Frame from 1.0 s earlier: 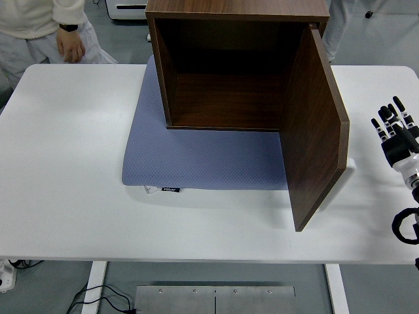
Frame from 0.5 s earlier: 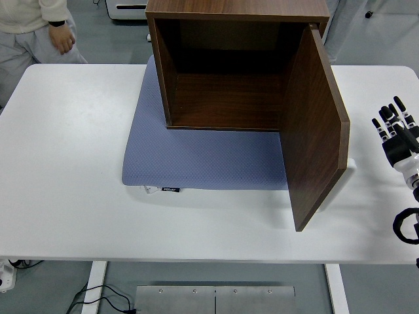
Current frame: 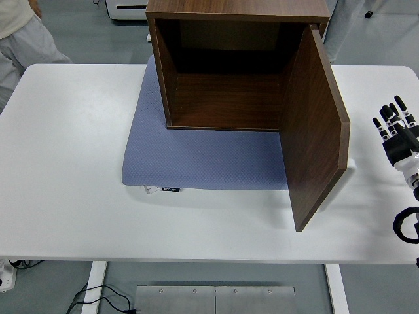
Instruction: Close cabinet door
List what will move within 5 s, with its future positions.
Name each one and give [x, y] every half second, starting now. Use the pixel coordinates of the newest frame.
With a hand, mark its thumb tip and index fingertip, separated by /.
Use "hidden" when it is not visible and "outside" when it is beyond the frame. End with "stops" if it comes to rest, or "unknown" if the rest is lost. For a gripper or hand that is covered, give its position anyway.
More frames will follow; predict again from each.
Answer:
wooden cabinet door with white handle: [313, 127] [313, 127] [313, 127] [313, 127] [313, 127] [313, 127] [313, 127] [306, 127] [283, 122] [252, 106] [240, 92]
black and white robot hand: [384, 107]/[396, 96] [384, 105]/[395, 94] [384, 105]/[396, 94] [397, 110]/[407, 98] [412, 117]/[418, 106] [396, 130]/[409, 118] [361, 170]/[364, 137] [327, 186]/[330, 150] [288, 184]/[289, 147] [251, 183]/[249, 144] [226, 170]/[224, 132]

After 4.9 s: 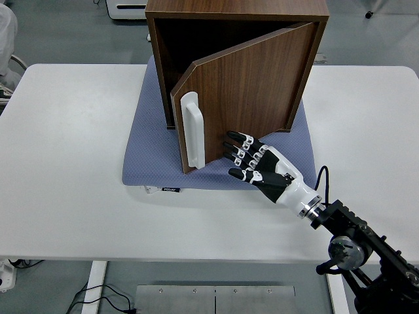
wooden cabinet door with white handle: [240, 94] [236, 86] [235, 81] [236, 74] stops
black and white robot hand: [229, 171]/[227, 133] [211, 164]/[210, 127] [212, 147]/[210, 112] [219, 118]/[220, 84] [223, 106]/[227, 77] [212, 125]/[206, 88] [245, 142]/[234, 100] [311, 133]/[310, 98] [355, 114]/[365, 91] [365, 99]/[378, 86] [368, 96]/[380, 85]

